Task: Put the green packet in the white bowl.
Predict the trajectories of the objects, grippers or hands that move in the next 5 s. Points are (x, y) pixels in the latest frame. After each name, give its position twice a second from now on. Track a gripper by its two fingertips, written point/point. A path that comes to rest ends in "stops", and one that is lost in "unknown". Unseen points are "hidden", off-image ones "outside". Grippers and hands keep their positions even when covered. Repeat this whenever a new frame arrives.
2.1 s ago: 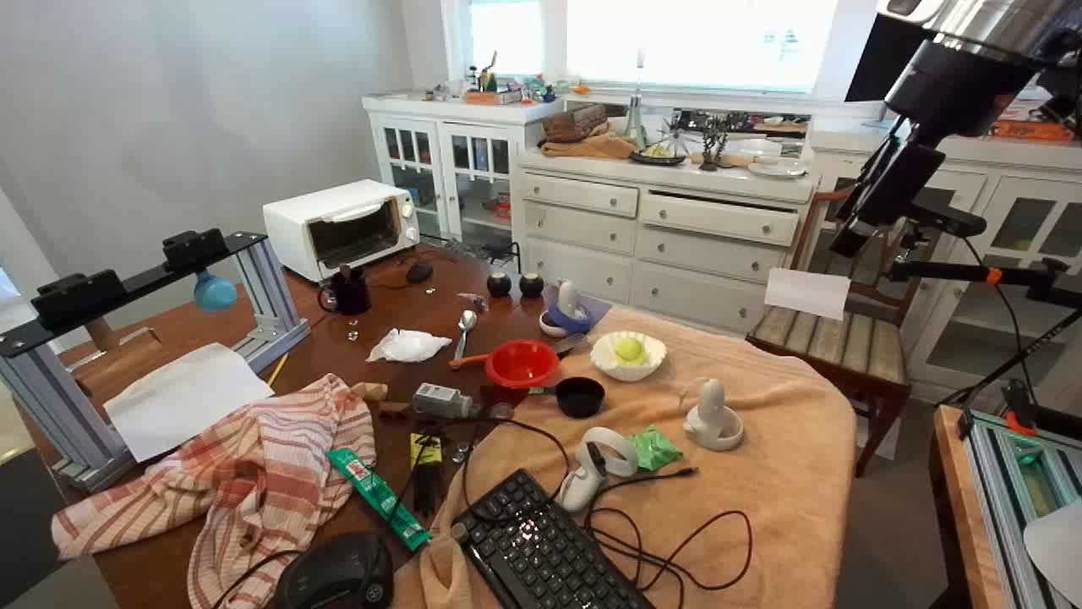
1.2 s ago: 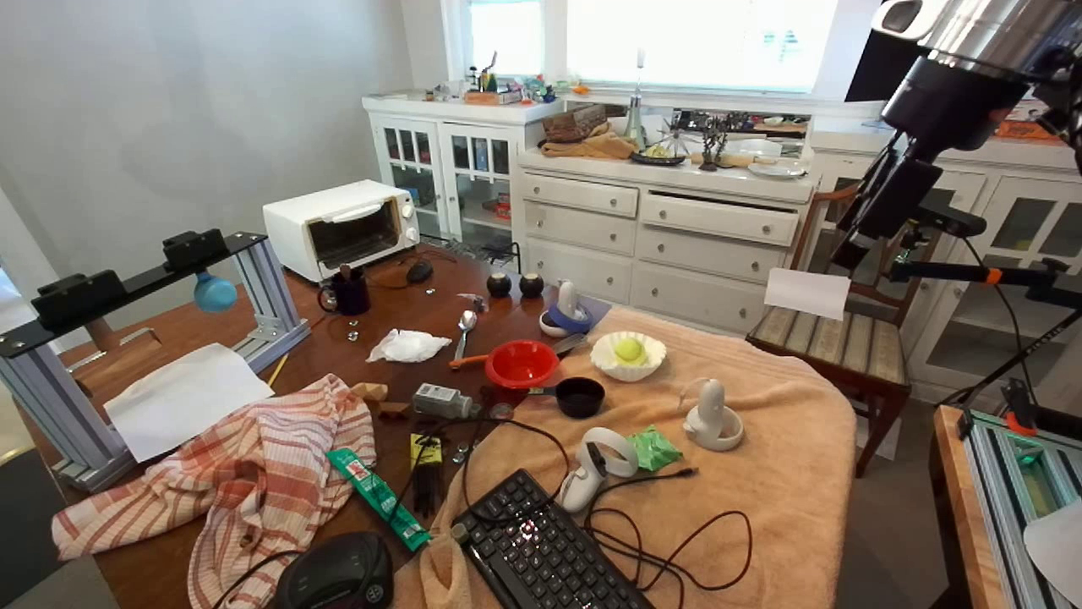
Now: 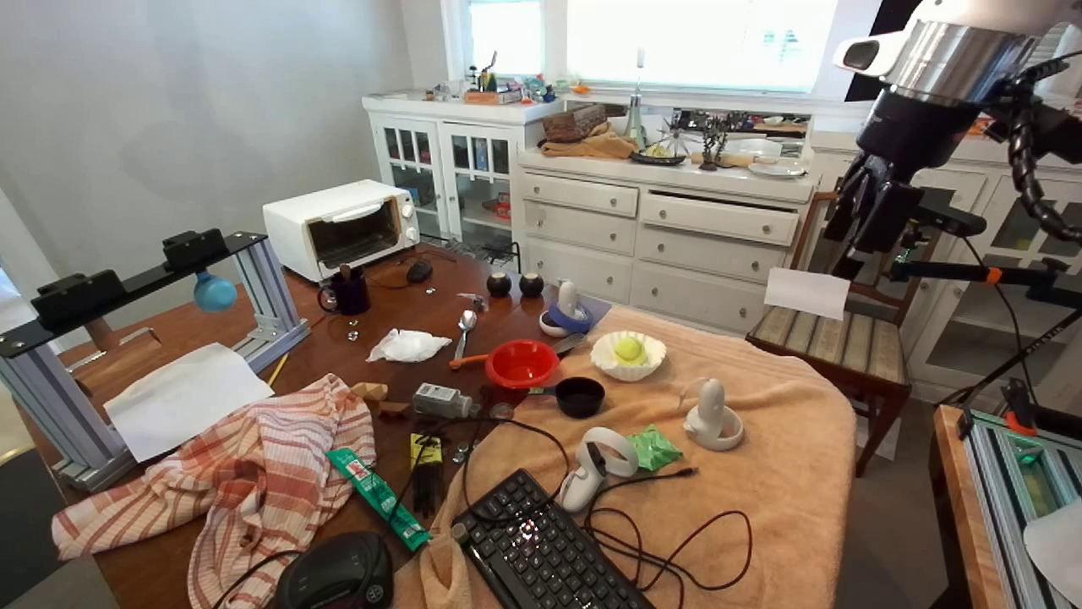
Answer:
gripper: (829, 241)/(839, 277) (824, 290)/(841, 326) (807, 311)/(816, 353) (802, 320)/(815, 364) (789, 346)/(817, 393) (772, 344)/(805, 389) (772, 344)/(805, 389) (733, 336)/(764, 381) (689, 381)/(721, 423) (662, 410)/(698, 448) (651, 426)/(676, 451)

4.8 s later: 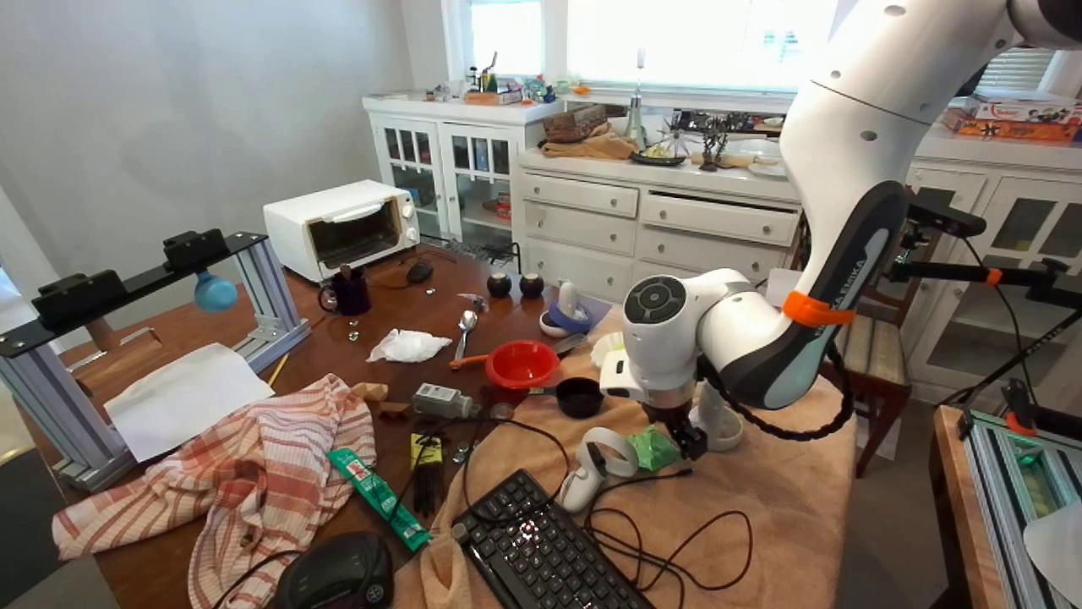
light green packet: (653, 448) (646, 444) (641, 439) (615, 378) (613, 344) (618, 319) (624, 294) (632, 328) (631, 338) (630, 346) (626, 352)
gripper: (654, 420)/(685, 452) (652, 430)/(669, 448) (654, 428)/(654, 429) (633, 377)/(633, 377) (630, 317)/(630, 317) (629, 317)/(629, 317) (648, 295)/(648, 296) (657, 326)/(657, 326) (663, 340)/(663, 340) (653, 339)/(653, 339) (645, 348)/(644, 351)

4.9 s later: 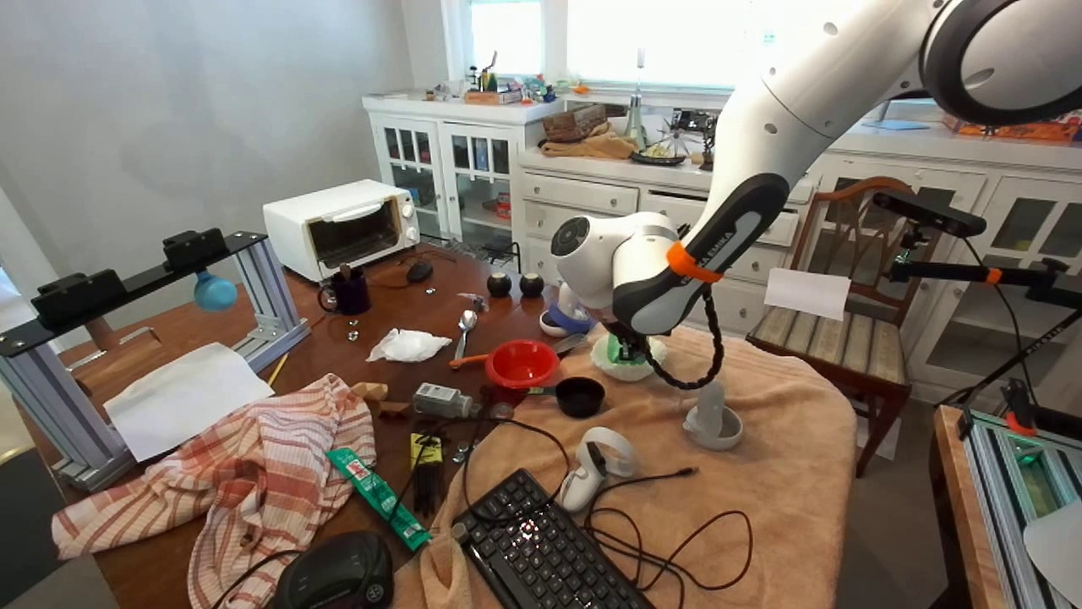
gripper: (645, 349)/(645, 349) (638, 328)/(635, 351) (606, 282)/(598, 319) (602, 273)/(594, 309) (570, 262)/(567, 299) (497, 268)/(502, 307) (481, 273)/(488, 313) (464, 314)/(459, 352) (479, 355)/(467, 390) (480, 367)/(469, 401) (471, 378)/(462, 413)

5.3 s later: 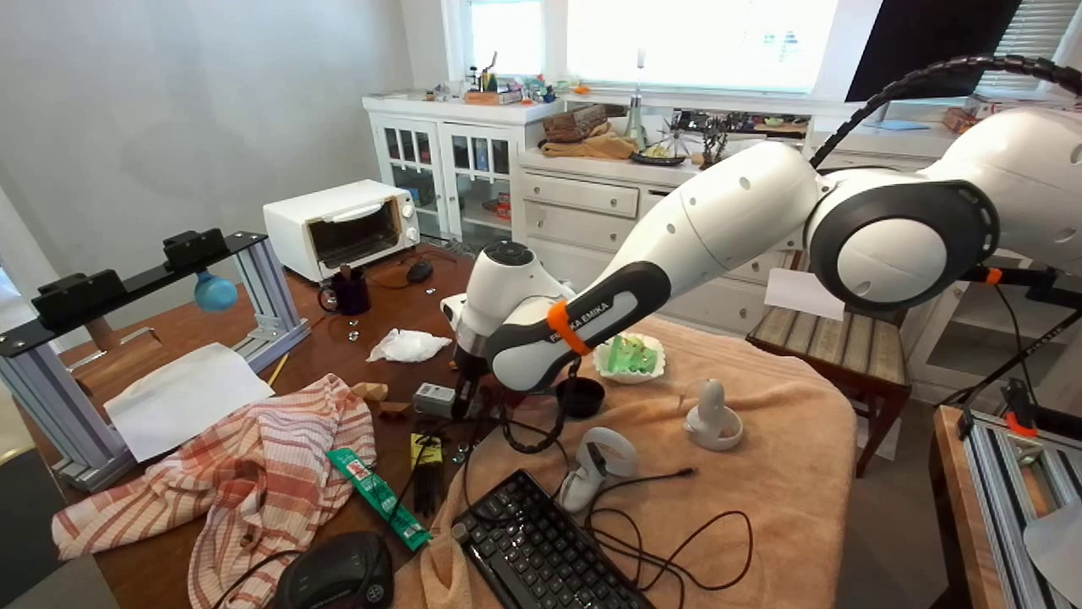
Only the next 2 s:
grey rectangular bottle: (443, 403) (438, 401) (442, 394) (457, 379) (468, 374)
gripper: (464, 390)/(458, 414) (462, 393)/(458, 410) (460, 379)/(457, 397) (451, 346)/(453, 364) (449, 341)/(454, 359)

